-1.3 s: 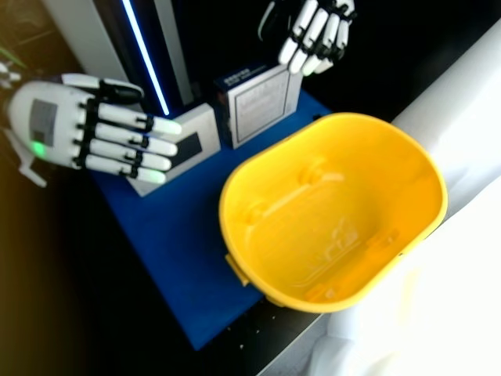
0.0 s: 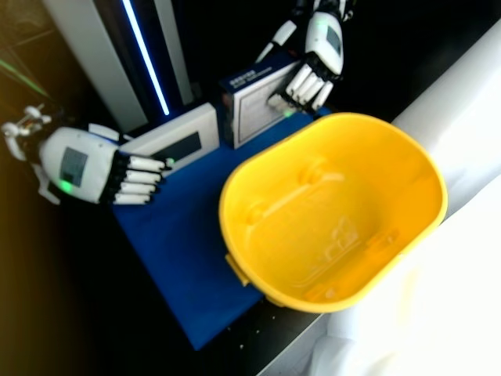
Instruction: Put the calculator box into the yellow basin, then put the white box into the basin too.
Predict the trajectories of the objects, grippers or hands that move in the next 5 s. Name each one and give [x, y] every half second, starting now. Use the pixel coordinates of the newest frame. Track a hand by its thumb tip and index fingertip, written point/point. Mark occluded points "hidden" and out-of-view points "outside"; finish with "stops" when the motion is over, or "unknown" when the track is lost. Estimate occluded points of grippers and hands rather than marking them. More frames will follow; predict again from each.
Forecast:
blue and white calculator box: [259, 101] [266, 92] [273, 82] [296, 21] [329, 17] [348, 83] [362, 144] [351, 181] [345, 206] [348, 211] [348, 211]
white box with grey panel: [168, 147] [169, 137] [171, 128] [177, 130] [179, 125] [181, 126] [183, 127] [184, 125] [186, 121] [189, 103] [179, 70]
left robot hand: [144, 143]/[172, 163] [142, 137]/[173, 155] [141, 132]/[174, 148] [145, 135]/[178, 150] [148, 131]/[182, 146] [151, 132]/[184, 147] [154, 133]/[187, 148] [156, 132]/[188, 146] [158, 128]/[190, 142] [156, 114]/[192, 125] [139, 81]/[178, 94]
right robot hand: [256, 64]/[270, 102] [267, 52]/[279, 88] [278, 41]/[287, 74] outside outside outside [369, 78]/[400, 116] [355, 121]/[401, 164] [354, 134]/[428, 184] [379, 92]/[490, 121] outside

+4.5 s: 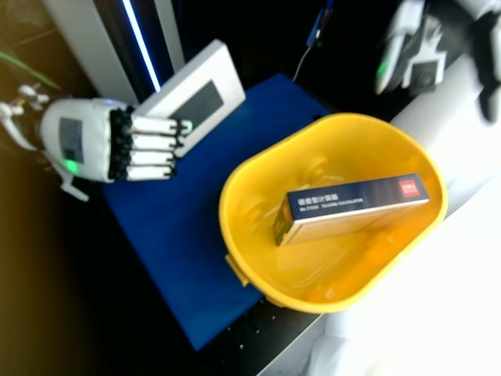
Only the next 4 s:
blue and white calculator box: [348, 211] [348, 211] [348, 211] [348, 211] [348, 211] [348, 211] [348, 215] [350, 225] [351, 234]
white box with grey panel: [189, 103] [179, 70] [177, 52] [183, 34] [224, 41] [289, 59] [335, 88] [347, 136] [359, 183]
left robot hand: [156, 114]/[192, 125] [139, 81]/[178, 94] [132, 56]/[174, 65] [129, 35]/[173, 41] [164, 40]/[211, 49] [236, 63]/[285, 72] [280, 70]/[339, 70] [268, 54]/[352, 38] [257, 38]/[365, 6]
right robot hand: [379, 92]/[490, 121] outside outside [438, 16]/[499, 12] [438, 26]/[499, 21] [433, 34]/[499, 29] [429, 34]/[499, 31] [436, 34]/[499, 29] [443, 33]/[499, 28]

